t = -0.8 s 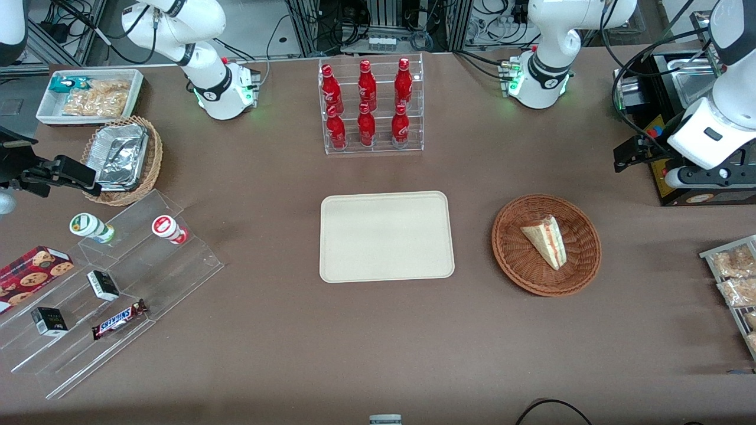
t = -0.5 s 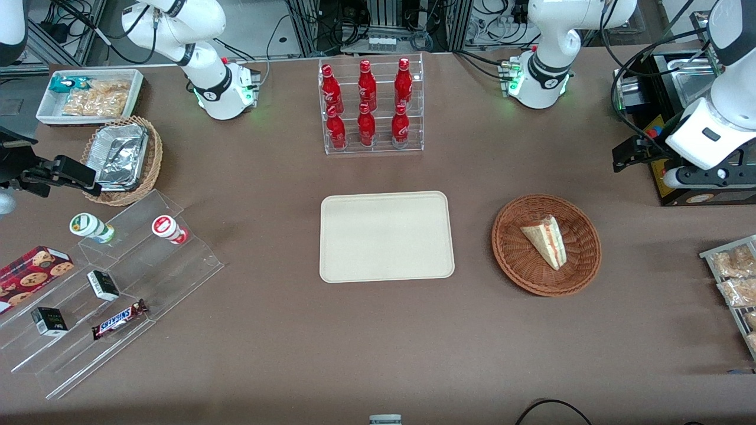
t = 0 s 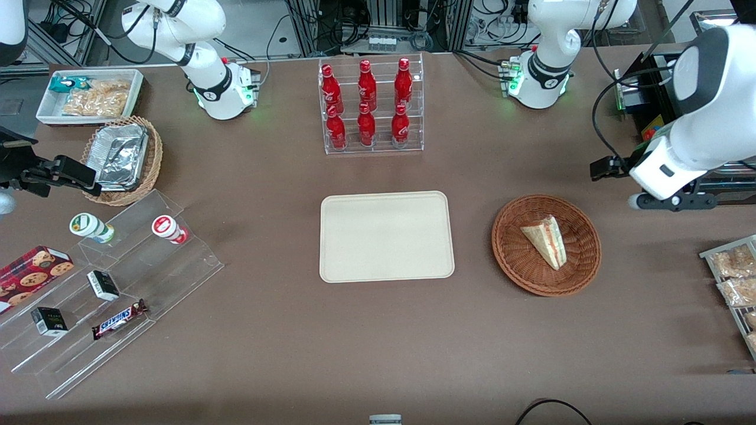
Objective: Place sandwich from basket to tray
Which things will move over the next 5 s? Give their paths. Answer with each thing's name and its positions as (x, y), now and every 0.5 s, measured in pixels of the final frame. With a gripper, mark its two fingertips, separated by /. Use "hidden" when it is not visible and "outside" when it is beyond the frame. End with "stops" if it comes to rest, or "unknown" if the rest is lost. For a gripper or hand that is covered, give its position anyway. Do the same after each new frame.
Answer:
triangular sandwich: (545, 241) (545, 241) (545, 241) (545, 241) (545, 241) (546, 244) (521, 246) (468, 242) (415, 238) (406, 237) (399, 236)
gripper: (597, 176)/(640, 176) (569, 198)/(607, 199) (547, 213)/(579, 202) (542, 230)/(567, 212) (540, 235)/(560, 218) (547, 233)/(555, 227) (530, 226)/(535, 225) (463, 223)/(469, 222) (413, 219)/(418, 218) (394, 219)/(399, 218) (381, 224)/(407, 217)

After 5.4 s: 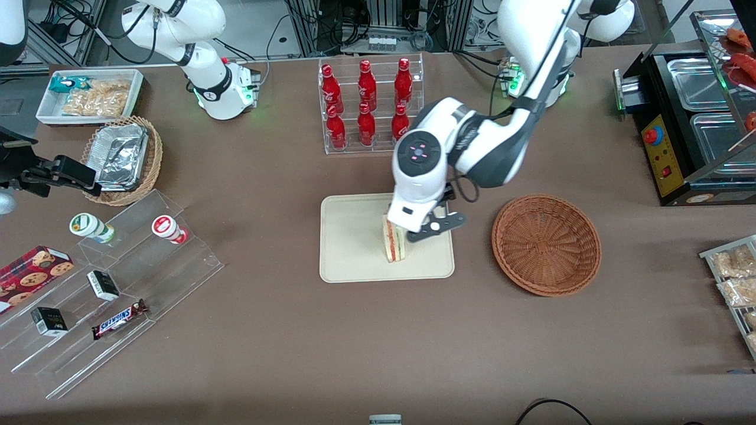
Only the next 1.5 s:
gripper: (411, 217)/(444, 203) (474, 215)/(510, 201) (546, 196)/(586, 186) (594, 185)/(638, 179)

